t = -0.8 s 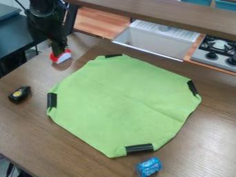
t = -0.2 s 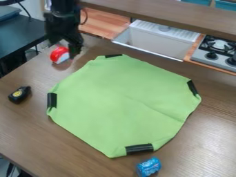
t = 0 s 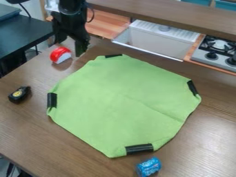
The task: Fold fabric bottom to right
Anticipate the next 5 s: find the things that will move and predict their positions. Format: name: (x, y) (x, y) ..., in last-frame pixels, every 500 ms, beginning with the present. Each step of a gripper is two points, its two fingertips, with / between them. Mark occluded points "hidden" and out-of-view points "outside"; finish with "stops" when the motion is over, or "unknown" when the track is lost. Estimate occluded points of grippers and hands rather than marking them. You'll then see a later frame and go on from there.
green cloth with black tabs: (121, 103) (121, 103) (121, 103) (121, 103) (121, 103) (121, 103) (121, 103) (121, 103) (121, 102) (120, 103) (120, 108)
black robot gripper: (78, 57)/(58, 43) (92, 52)/(78, 39) (101, 51)/(90, 40) (104, 55)/(94, 43) (107, 58)/(98, 47) (110, 61)/(101, 50) (109, 62)/(102, 53) (109, 62)/(105, 58) (108, 60)/(104, 58) (110, 65)/(102, 65) (109, 84)/(100, 82)

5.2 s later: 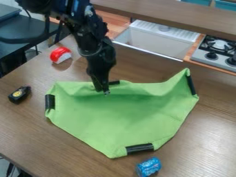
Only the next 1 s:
green cloth with black tabs: (120, 111) (120, 117) (119, 120)
black robot gripper: (107, 94)/(98, 91) (108, 120)/(98, 115) (109, 138)/(98, 133)

